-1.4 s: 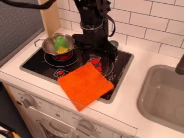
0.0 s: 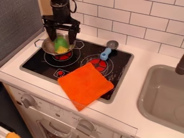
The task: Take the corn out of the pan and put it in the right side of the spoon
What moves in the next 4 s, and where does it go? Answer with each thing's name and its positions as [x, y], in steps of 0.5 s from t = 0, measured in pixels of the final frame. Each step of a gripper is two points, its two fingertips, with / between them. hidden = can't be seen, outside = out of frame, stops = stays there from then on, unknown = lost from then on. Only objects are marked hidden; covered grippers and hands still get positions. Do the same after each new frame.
green and yellow toy corn: [62, 45] [62, 45] [63, 46] [84, 31] [124, 54] [126, 61] [125, 63] [123, 63] [121, 63]
black robot gripper: [53, 41]/[71, 44] [54, 43]/[69, 46] [55, 44]/[69, 47] [76, 29]/[90, 33] [118, 50]/[131, 55] [119, 58]/[132, 64] [118, 60]/[132, 67] [117, 60]/[130, 66] [114, 60]/[128, 66]

